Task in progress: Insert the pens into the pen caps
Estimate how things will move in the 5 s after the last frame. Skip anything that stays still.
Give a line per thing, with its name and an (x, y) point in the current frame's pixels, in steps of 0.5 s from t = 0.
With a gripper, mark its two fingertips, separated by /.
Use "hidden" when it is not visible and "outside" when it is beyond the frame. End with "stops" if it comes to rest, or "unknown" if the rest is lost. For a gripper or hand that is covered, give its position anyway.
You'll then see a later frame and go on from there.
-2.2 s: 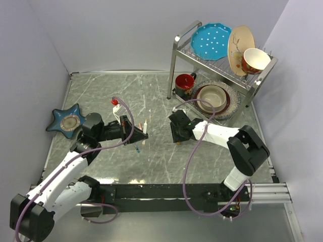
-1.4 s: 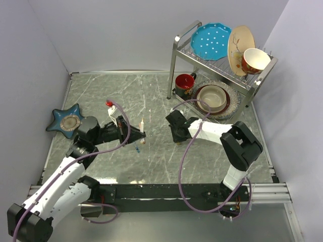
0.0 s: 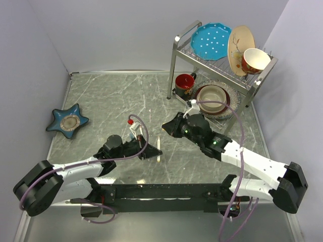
white pen with yellow tip: (158, 149) (160, 148) (161, 147) (162, 148) (164, 149) (165, 149) (165, 151) (166, 151) (165, 152) (159, 144) (152, 147)
yellow pen cap: (164, 128) (163, 129) (163, 130) (165, 131) (166, 132) (167, 133) (168, 135) (169, 138) (168, 140) (160, 132) (153, 135)
robot's left gripper: (162, 152)/(162, 152) (163, 151)/(163, 151) (164, 150)/(165, 150) (166, 153)/(167, 153) (167, 152)/(167, 152) (167, 153)/(168, 153) (167, 154)/(167, 154) (168, 153)/(168, 154) (168, 156)/(168, 156) (163, 144)/(163, 145) (155, 151)/(155, 151)
robot's right gripper: (163, 125)/(164, 125) (162, 127)/(163, 127) (162, 129)/(163, 130) (166, 129)/(167, 129) (167, 130)/(168, 130) (166, 132)/(167, 132) (167, 135)/(168, 135) (168, 138)/(169, 138) (168, 141)/(170, 141) (163, 143)/(171, 142) (151, 141)/(163, 135)

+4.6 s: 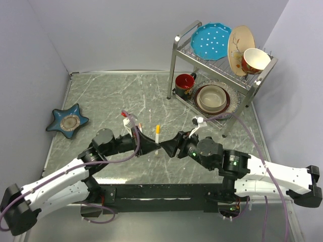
white pen with yellow tip: (157, 142) (152, 148) (152, 150) (152, 150) (153, 152) (154, 158) (150, 160) (143, 147) (136, 137) (127, 139) (120, 146)
yellow pen cap: (158, 129) (153, 135) hidden (154, 139) (155, 141) (156, 147) (151, 149) (141, 135) (134, 125) hidden hidden
robot's left gripper: (160, 145)/(160, 145) (155, 152)/(155, 153) (155, 154)/(156, 154) (156, 154)/(156, 154) (157, 155)/(157, 155) (157, 160)/(157, 160) (153, 167)/(153, 168) (151, 165)/(152, 165) (137, 138)/(137, 138) (128, 142)/(128, 142) (122, 149)/(125, 148)
robot's right gripper: (161, 143)/(170, 141) (149, 139)/(160, 134) (148, 133)/(158, 129) (149, 135)/(157, 131) (153, 136)/(153, 136) (154, 144)/(154, 144) (150, 152)/(150, 152) (149, 148)/(151, 148) (156, 155)/(170, 148) (167, 155)/(181, 150) (173, 156)/(186, 151)

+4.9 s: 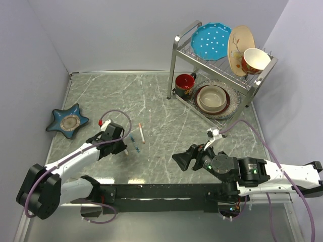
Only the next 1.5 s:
white pen with yellow tip: (121, 144) (117, 150) (115, 152) (115, 152)
robot's left gripper: (123, 148)/(125, 147) (117, 145)/(128, 139) (126, 126)/(138, 130) (129, 128)/(138, 138)
robot's right gripper: (172, 155)/(185, 151) (170, 156)/(184, 152) (168, 149)/(184, 146) (166, 143)/(183, 141)

